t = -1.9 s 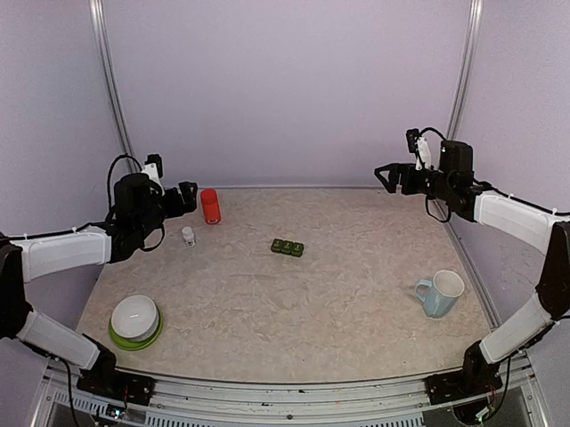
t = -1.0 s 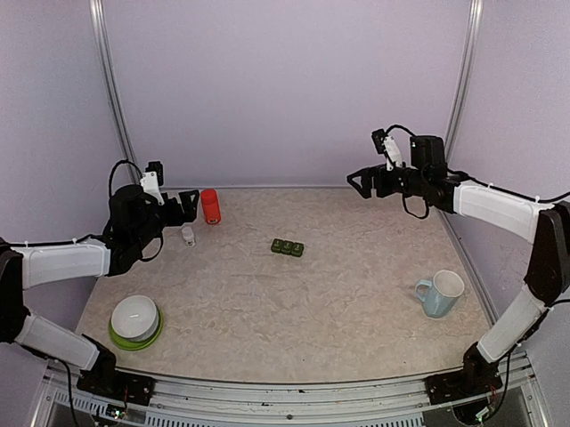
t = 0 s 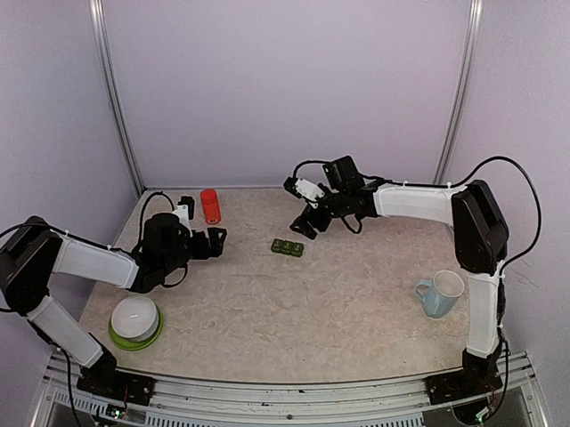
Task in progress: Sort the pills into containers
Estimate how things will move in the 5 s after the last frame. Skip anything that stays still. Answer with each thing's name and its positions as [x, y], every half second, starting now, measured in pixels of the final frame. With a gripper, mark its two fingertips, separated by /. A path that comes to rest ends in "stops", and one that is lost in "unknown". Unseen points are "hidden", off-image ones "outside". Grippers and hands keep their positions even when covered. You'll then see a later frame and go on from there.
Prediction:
green pill organizer: [287, 247] [287, 247] [287, 247] [287, 247] [287, 247] [287, 247] [287, 247] [285, 247] [279, 244] [278, 248] [278, 259]
robot's left gripper: [196, 232]/[225, 231] [199, 229]/[227, 228] [199, 229]/[228, 228] [199, 229]/[228, 229] [200, 231]/[228, 230] [200, 233]/[229, 232] [202, 234]/[230, 234] [203, 235]/[231, 235] [216, 234]/[241, 240] [240, 232]/[256, 253] [252, 244]/[262, 270]
robot's right gripper: [293, 228]/[309, 202] [287, 244]/[298, 218] [282, 252]/[293, 226] [284, 258]/[294, 232] [284, 257]/[293, 234] [285, 256]/[292, 237] [285, 254]/[289, 241] [284, 255]/[288, 243] [281, 248]/[283, 236] [277, 255]/[278, 243] [277, 266]/[276, 253]

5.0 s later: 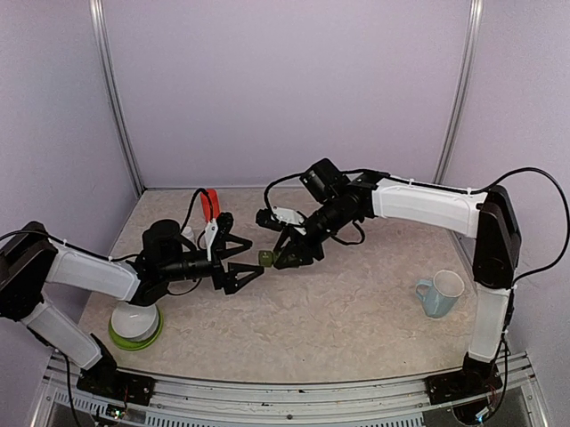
green pill organizer: [279, 259] [275, 262] [280, 262] [283, 249] [282, 247] [278, 254] [277, 254] hidden hidden hidden hidden
robot's left gripper: [251, 244]/[262, 269] [257, 248]/[265, 273] [259, 248]/[263, 267] [267, 248]/[265, 245] [268, 250]/[265, 243] [267, 252]/[266, 247] stops
robot's right gripper: [277, 266]/[276, 253] [275, 270]/[273, 257] [278, 270]/[278, 256] [281, 249]/[283, 233] [278, 252]/[281, 236] [274, 260]/[277, 244] [274, 262]/[277, 241] [273, 267]/[276, 238] [275, 273]/[278, 246] [276, 268]/[278, 245] [275, 262]/[277, 247]

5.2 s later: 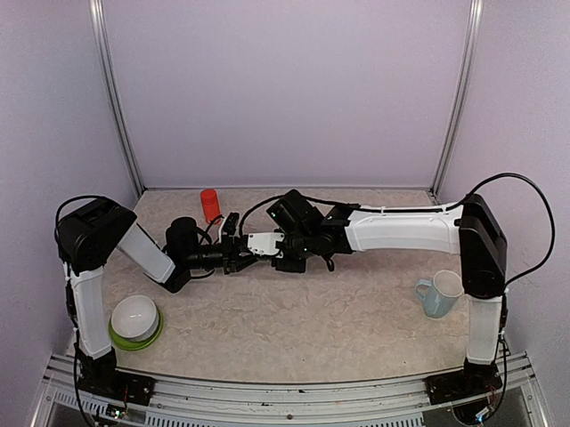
robot's right gripper: [275, 262]/[276, 247] [275, 265]/[276, 250] [276, 263]/[277, 249] [277, 263]/[278, 249] [275, 263]/[278, 246] [269, 261]/[275, 233] [273, 263]/[279, 232] [275, 259]/[283, 228] [277, 243]/[287, 211] [278, 234]/[290, 202] [277, 239]/[287, 207]

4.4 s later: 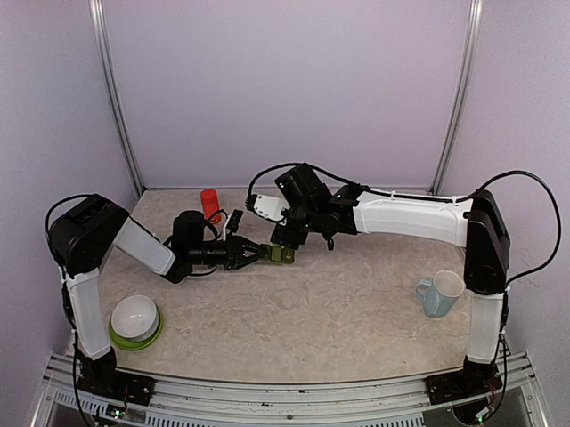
green pill organizer: [277, 254] [279, 255] [281, 256] [281, 253] [275, 245] [273, 241] [273, 239] [271, 239] [272, 241] [272, 244] [270, 249]
robot's left gripper: [264, 254]/[266, 252] [267, 255]/[269, 252] [269, 256]/[270, 254] [268, 255]/[269, 253] [262, 246]/[262, 246] [261, 243]/[260, 242] stops
robot's right gripper: [278, 235]/[290, 202] [277, 239]/[288, 206] [277, 243]/[287, 211] [274, 222]/[293, 193] [292, 236]/[304, 217] [281, 235]/[287, 224] [280, 237]/[283, 232] [281, 239]/[282, 235] [281, 241]/[282, 239] [281, 241]/[282, 240] [279, 247]/[280, 245]

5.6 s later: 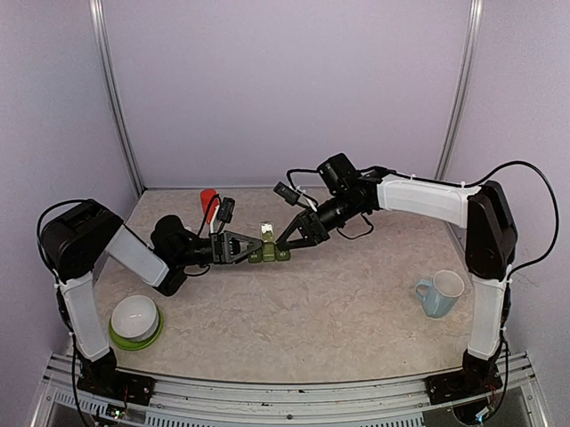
green pill organizer: [269, 251] [270, 253] [271, 254] [274, 250] [284, 234] [291, 234] [296, 241] [303, 245] [308, 243] stops
robot's left gripper: [264, 245]/[261, 244] [266, 247]/[264, 246] [266, 248]/[265, 247] [266, 247]/[262, 245] [252, 244]/[249, 239] [244, 239]/[244, 233] [244, 239]/[244, 233] [244, 239]/[244, 233] [244, 239]/[244, 233] [236, 234]/[240, 228] [193, 217]/[218, 208]
robot's right gripper: [279, 247]/[279, 245] [279, 249]/[280, 247] [280, 250]/[280, 248] [280, 250]/[280, 248] [292, 234]/[292, 233] [309, 226]/[311, 226] [308, 242]/[310, 243] [312, 243]/[314, 245] [317, 237]/[328, 239] [329, 220]/[351, 214] [290, 214]/[312, 194]

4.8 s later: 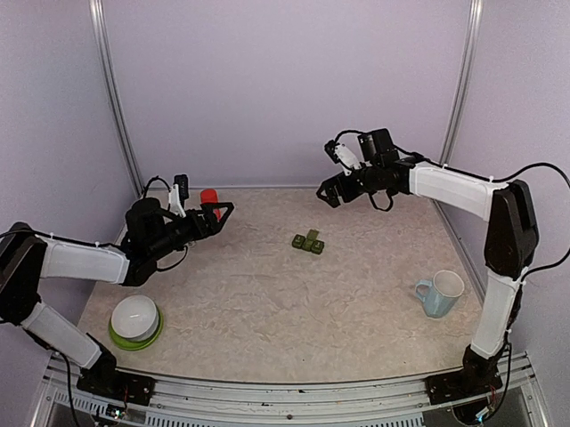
robot's left gripper: [211, 212]/[231, 205] [183, 217]/[211, 207] [183, 217]/[211, 208] [193, 195]/[221, 186] [202, 186]/[229, 180] [204, 188]/[227, 182] [199, 188]/[224, 183] [194, 189]/[221, 185] [196, 188]/[223, 184] [197, 182]/[223, 179] [196, 193]/[221, 190]
robot's right gripper: [317, 196]/[342, 182] [282, 244]/[301, 223] [286, 261]/[305, 243] [295, 273]/[315, 257] [299, 268]/[318, 254] [300, 233]/[321, 220] [301, 234]/[322, 221] [300, 235]/[321, 222] stops

